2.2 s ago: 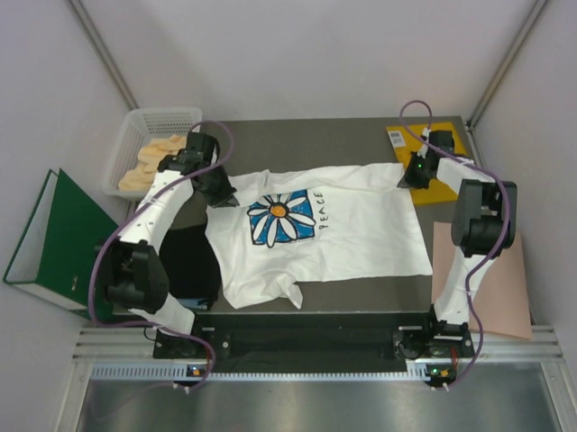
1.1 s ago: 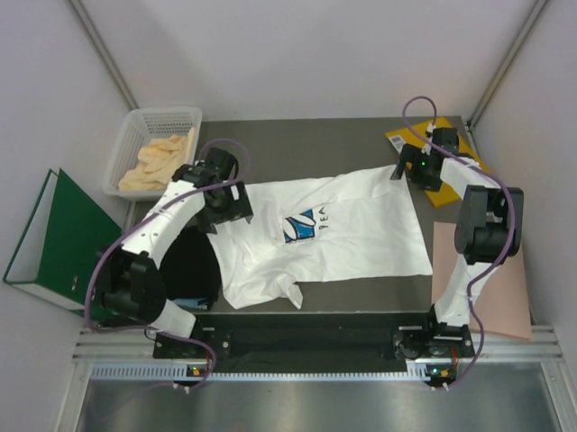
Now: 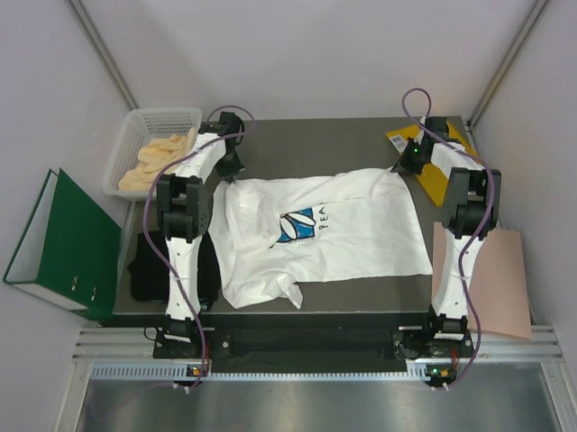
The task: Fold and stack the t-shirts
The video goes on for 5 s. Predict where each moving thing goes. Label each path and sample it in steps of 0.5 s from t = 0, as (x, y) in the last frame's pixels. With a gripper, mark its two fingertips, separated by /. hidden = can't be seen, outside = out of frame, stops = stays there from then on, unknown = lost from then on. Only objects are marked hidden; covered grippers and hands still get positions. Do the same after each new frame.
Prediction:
white t-shirt with daisy print: (314, 232) (312, 215) (311, 213) (311, 213) (311, 213) (311, 213) (310, 213) (309, 213) (307, 210) (303, 199) (301, 194)
robot's left gripper: (231, 183)/(231, 183) (225, 153)/(231, 150) (215, 161)/(239, 148) (244, 218)/(273, 214) (257, 247)/(287, 251) (264, 258)/(294, 267) (266, 271)/(293, 279) (278, 281)/(278, 281) (264, 254)/(264, 254) (240, 210)/(240, 210) (245, 190)/(246, 190)
robot's right gripper: (394, 172)/(394, 172) (394, 156)/(394, 156) (394, 151)/(418, 161) (402, 209)/(425, 218) (407, 235)/(428, 244) (419, 244)/(434, 250) (412, 250)/(417, 253) (409, 253)/(410, 253) (413, 244)/(413, 244) (415, 210)/(415, 210) (407, 169)/(407, 169)

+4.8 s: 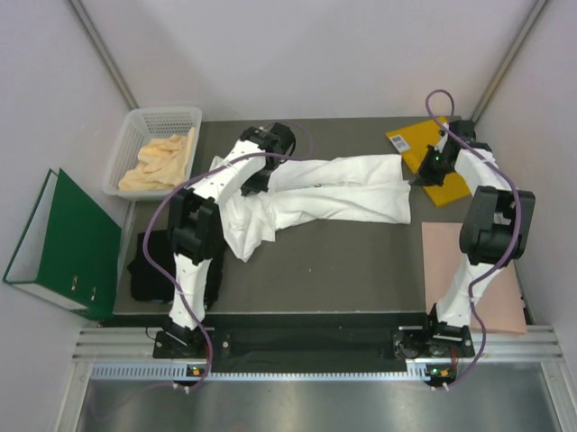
robot's left gripper: (243, 195)/(243, 195) (230, 191)/(258, 198) (260, 221)/(287, 230) (272, 236)/(283, 240) (249, 224)/(249, 224) (223, 182)/(223, 182) (222, 160)/(222, 160) (227, 155)/(228, 155) (211, 165)/(239, 160) (243, 220)/(268, 204) (250, 233)/(272, 214)
robot's right gripper: (410, 184)/(410, 184) (392, 162)/(392, 162) (392, 160)/(392, 160) (391, 162)/(391, 162) (391, 162)/(392, 162) (393, 162)/(393, 162) (393, 162)/(394, 162) (393, 162)/(394, 162) (386, 156)/(411, 164) (367, 142)/(392, 146) (360, 152)/(384, 154)

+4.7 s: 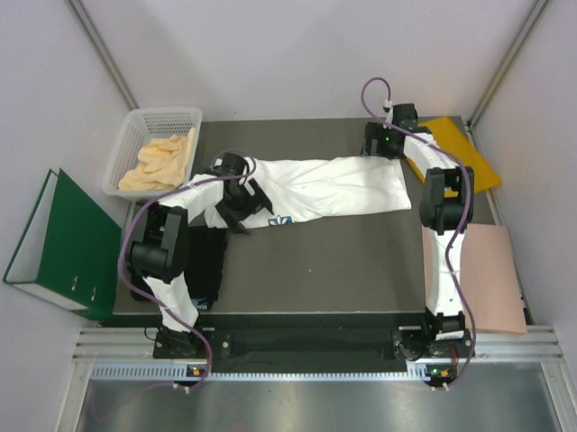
white t-shirt with daisy print: (306, 189) (309, 189) (314, 191) (325, 199) (325, 199) (324, 199) (317, 207) (304, 218) (299, 220) stops
robot's left gripper: (249, 232)/(272, 214) (260, 220)/(265, 216) (261, 200)/(261, 200) (268, 171)/(283, 157) (282, 237)/(301, 220) (325, 273)/(328, 272) (301, 287)/(301, 287) (241, 287)/(271, 286) (251, 294)/(278, 285) (263, 305)/(281, 293) (269, 305)/(281, 295)
robot's right gripper: (361, 155)/(385, 157) (366, 157)/(380, 158) (384, 199)/(384, 199) (372, 237)/(383, 238) (368, 210)/(383, 211) (387, 168)/(402, 172) (380, 193)/(400, 199) (367, 225)/(393, 231) (345, 251)/(366, 256) (329, 289)/(346, 293) (316, 301)/(331, 301)

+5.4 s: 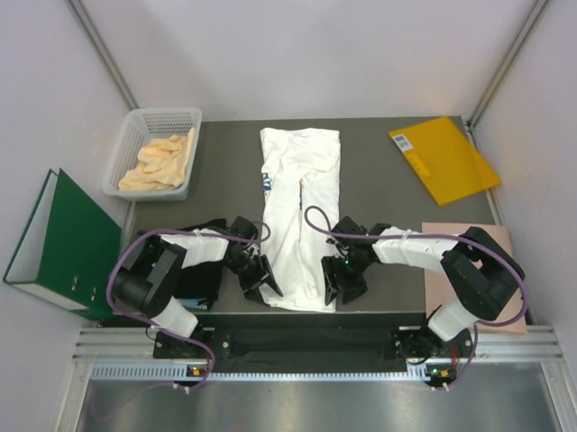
white t-shirt with daisy print: (299, 220) (299, 217) (300, 187) (300, 184) (300, 183) (300, 183) (300, 183) (300, 184) (299, 196) (298, 180) (298, 175)
robot's left gripper: (270, 303)/(282, 295) (268, 289)/(268, 289) (275, 223)/(275, 223) (277, 197)/(279, 196) (260, 195)/(283, 181) (255, 208)/(280, 197) (273, 225)/(276, 223) (276, 226)/(276, 225) (276, 244)/(277, 244) (281, 180)/(282, 179) (277, 158)/(279, 152)
robot's right gripper: (327, 302)/(343, 301) (327, 299)/(327, 299) (326, 233)/(326, 233) (331, 195)/(331, 195) (322, 170)/(349, 165) (330, 207)/(345, 207) (321, 233)/(336, 237) (330, 239)/(330, 239) (336, 241)/(337, 241) (327, 164)/(327, 164) (317, 147)/(324, 150)

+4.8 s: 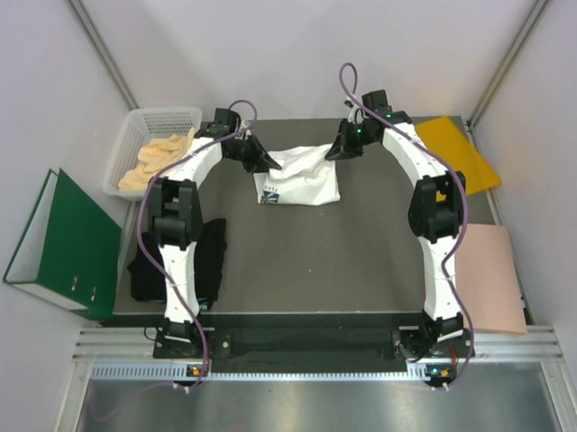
robot's left gripper: (280, 169)/(280, 168) (271, 144)/(275, 122) (258, 141)/(271, 124) (270, 163)/(279, 153) (269, 158)/(269, 158) (257, 172)/(272, 156) (245, 166)/(262, 150) (249, 175)/(265, 159) (268, 177)/(280, 164) (254, 188)/(274, 176) (214, 191)/(243, 185)
robot's right gripper: (326, 159)/(327, 159) (309, 133)/(327, 141) (319, 146)/(340, 152) (323, 154)/(345, 160) (325, 154)/(347, 161) (324, 154)/(346, 161) (313, 152)/(322, 155) (315, 161)/(324, 163) (326, 174)/(326, 174) (321, 165)/(336, 169) (307, 169)/(330, 169)

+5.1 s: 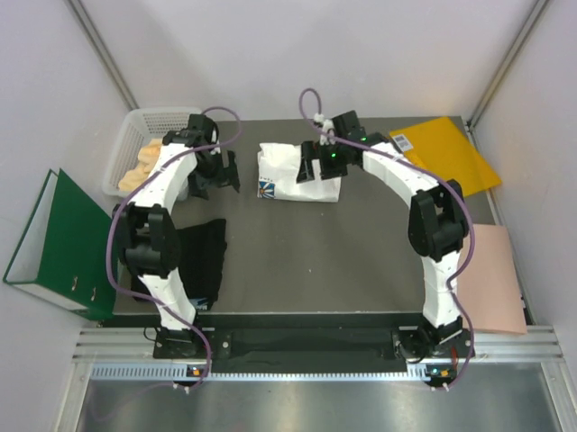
white t-shirt with daisy print: (299, 173) (299, 173) (299, 173) (299, 173) (299, 173) (299, 173) (300, 173) (302, 174) (304, 175) (291, 179) (253, 187)
folded black t-shirt: (178, 263) (178, 263) (178, 263) (178, 263) (184, 252) (196, 232) (202, 222) stops
robot's left gripper: (210, 198)/(239, 191) (200, 229)/(231, 228) (198, 255)/(229, 260) (188, 276)/(213, 286) (211, 262)/(214, 263) (228, 236)/(231, 237) (238, 198)/(269, 196) (249, 184)/(272, 172) (282, 181)/(284, 180) (272, 189)/(274, 189) (236, 177)/(238, 176)
robot's right gripper: (298, 181)/(321, 178) (291, 195)/(313, 191) (329, 172)/(350, 176) (337, 171)/(357, 177) (339, 169)/(359, 176) (339, 169)/(359, 176) (340, 170)/(360, 176) (344, 175)/(365, 182) (346, 174)/(367, 181) (347, 179)/(367, 186) (346, 178)/(366, 185)

